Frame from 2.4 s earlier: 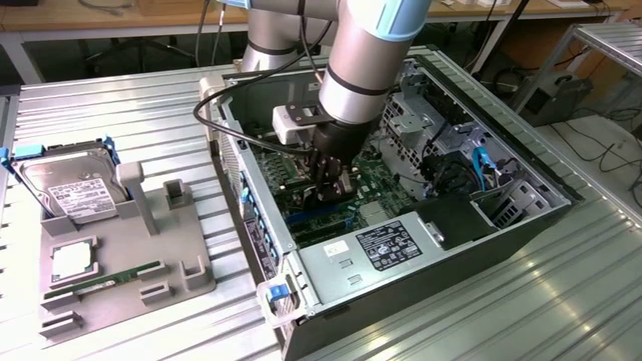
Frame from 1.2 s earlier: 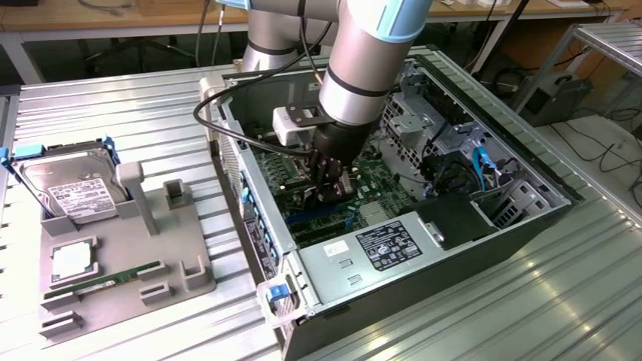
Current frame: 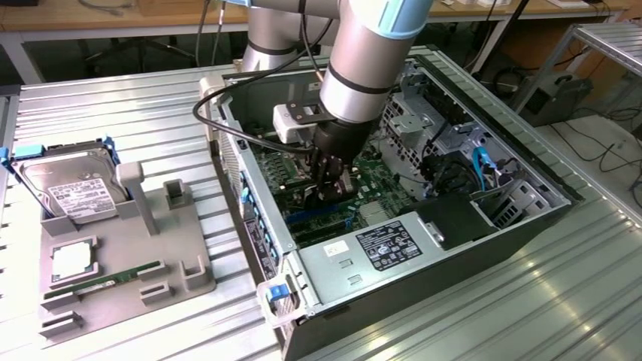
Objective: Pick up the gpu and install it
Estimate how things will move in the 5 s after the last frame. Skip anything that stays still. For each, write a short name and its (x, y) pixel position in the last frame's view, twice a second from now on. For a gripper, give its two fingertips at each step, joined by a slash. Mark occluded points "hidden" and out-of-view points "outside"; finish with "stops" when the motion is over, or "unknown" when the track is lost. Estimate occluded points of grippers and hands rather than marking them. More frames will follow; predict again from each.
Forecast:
gripper: (313, 193)/(317, 202) (313, 195)/(317, 203) (313, 196)/(317, 204) (313, 196)/(317, 204) (312, 196)/(316, 204) (312, 194)/(317, 206) (314, 186)/(319, 197) (317, 176)/(321, 185) (319, 181)/(319, 181) (314, 187)/(314, 188) (313, 191)/(314, 192)

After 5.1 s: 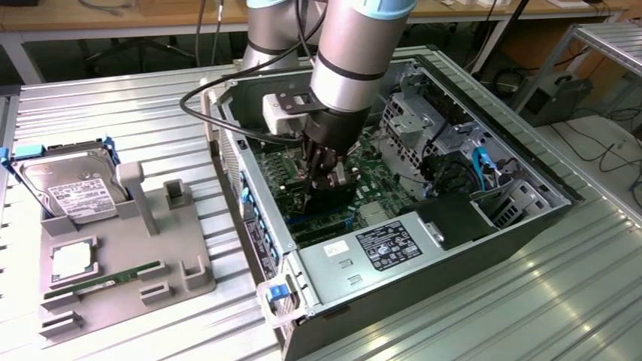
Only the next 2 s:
gripper: (313, 192)/(313, 192) (313, 193)/(313, 193) (315, 182)/(315, 183) stops

